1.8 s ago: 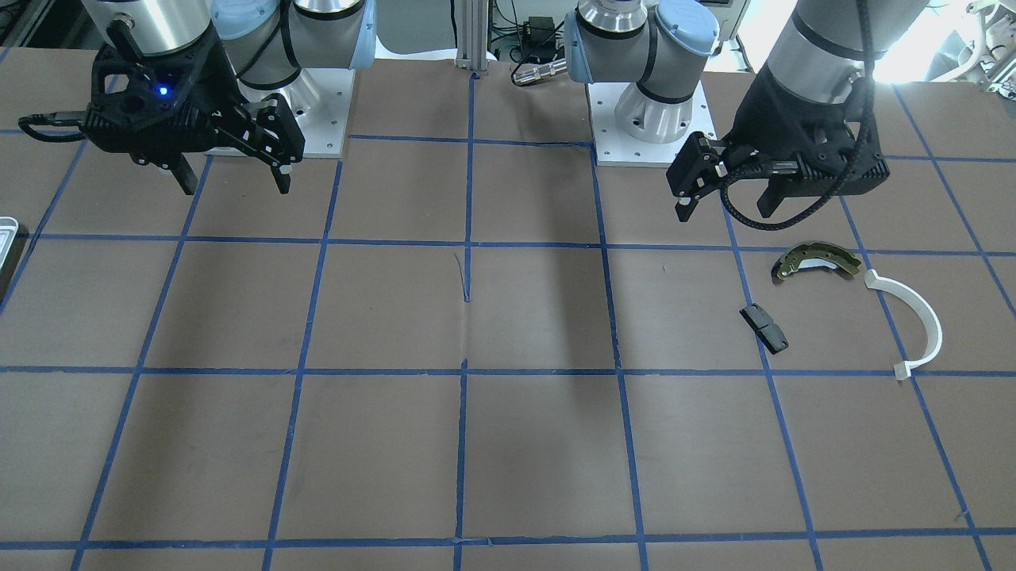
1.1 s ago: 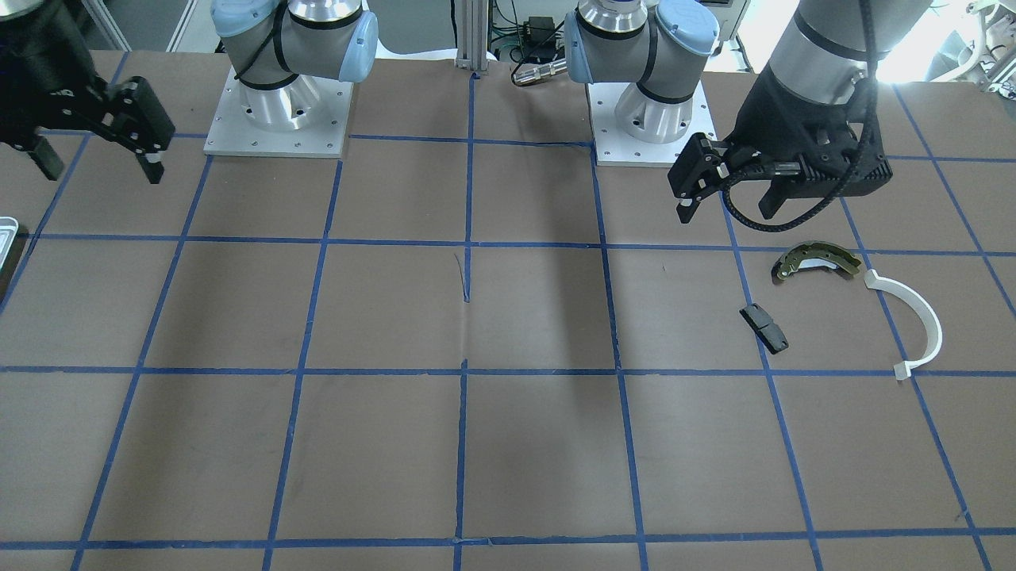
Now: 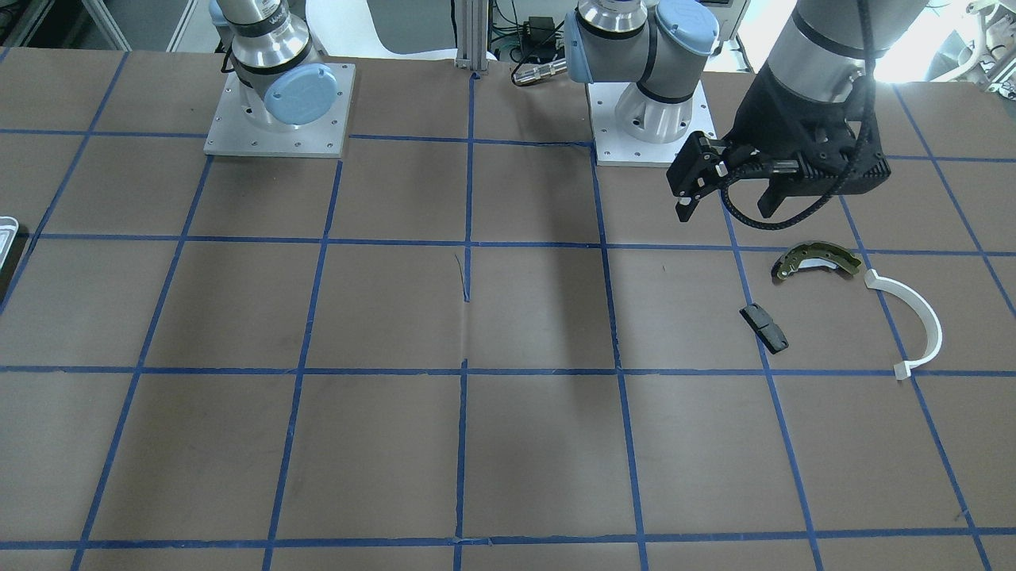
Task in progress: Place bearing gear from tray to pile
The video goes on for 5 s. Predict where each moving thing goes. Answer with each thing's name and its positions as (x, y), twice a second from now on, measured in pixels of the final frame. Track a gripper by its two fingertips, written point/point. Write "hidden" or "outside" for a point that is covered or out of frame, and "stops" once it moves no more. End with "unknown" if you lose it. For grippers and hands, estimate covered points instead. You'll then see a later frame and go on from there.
robot's right gripper: outside outside outside outside outside outside (69, 276)/(53, 274) (264, 310)/(250, 307) (429, 342)/(415, 338) (471, 347)/(447, 341) (359, 357)/(305, 345)

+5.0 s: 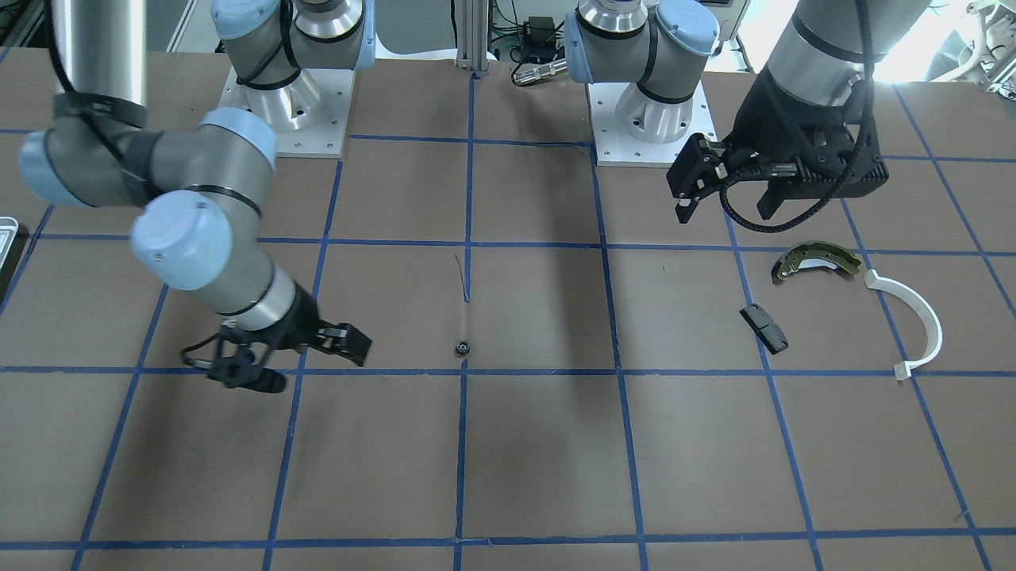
robot's left gripper: (756, 214)/(682, 218) (656, 240)/(584, 244) (516, 298)/(454, 306) (484, 308)/(428, 320) (492, 334)/(439, 343) (490, 343)/(440, 348) (478, 347)/(461, 348) (494, 349)/(476, 351) (618, 346)/(599, 347) (782, 324)/(764, 325) (830, 317)/(814, 318)
robot's right gripper: (362, 357)/(309, 345) (116, 315)/(49, 314) outside outside outside outside outside outside (22, 257)/(4, 257) (216, 286)/(200, 282) (400, 317)/(386, 313)

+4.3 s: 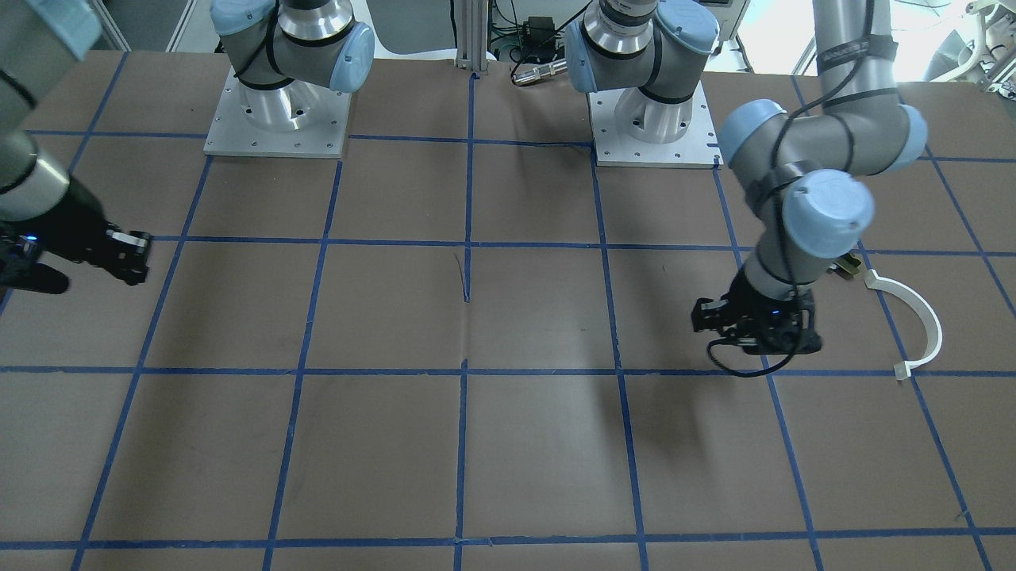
robot's left gripper: (722, 336)/(704, 337) (827, 315)/(810, 316) (841, 326)/(817, 328) (871, 340)/(812, 339) (785, 349)/(722, 351) (633, 344)/(571, 349) (531, 343)/(474, 351) (508, 347)/(454, 356) (493, 361)/(459, 366) (480, 359)/(465, 361) (559, 367)/(544, 369)
robot's right gripper: (133, 272)/(115, 269) (333, 306)/(319, 301) (454, 327)/(440, 323) (469, 336)/(430, 327) (360, 293)/(290, 280) (291, 200)/(209, 188) (284, 198)/(199, 191) stops

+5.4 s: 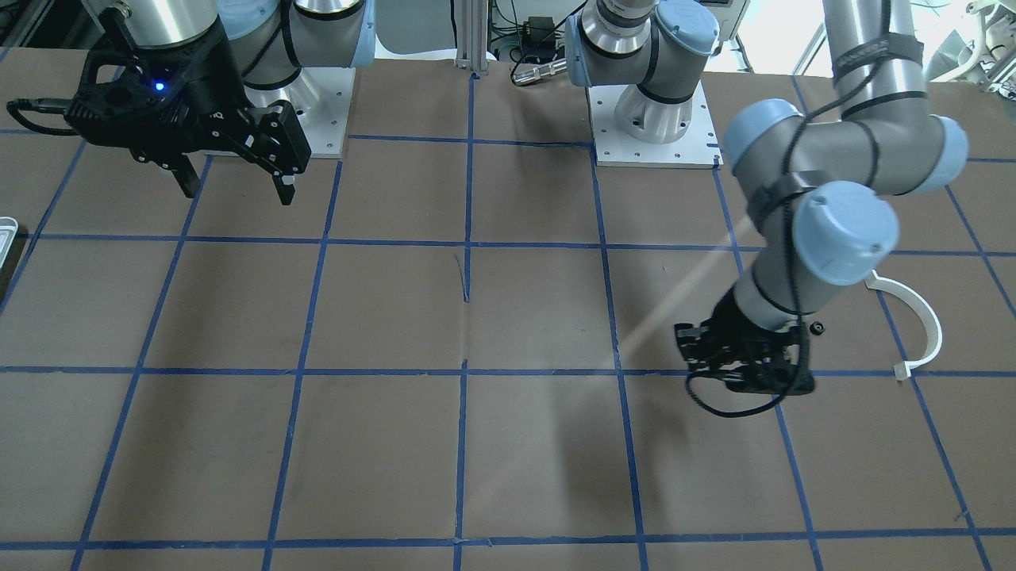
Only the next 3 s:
robot's left gripper: (707, 366)/(691, 365) (859, 343)/(845, 341) (856, 340)/(843, 339) (856, 334)/(829, 333) (867, 322)/(812, 318) (810, 263)/(740, 258) (730, 208)/(654, 208)

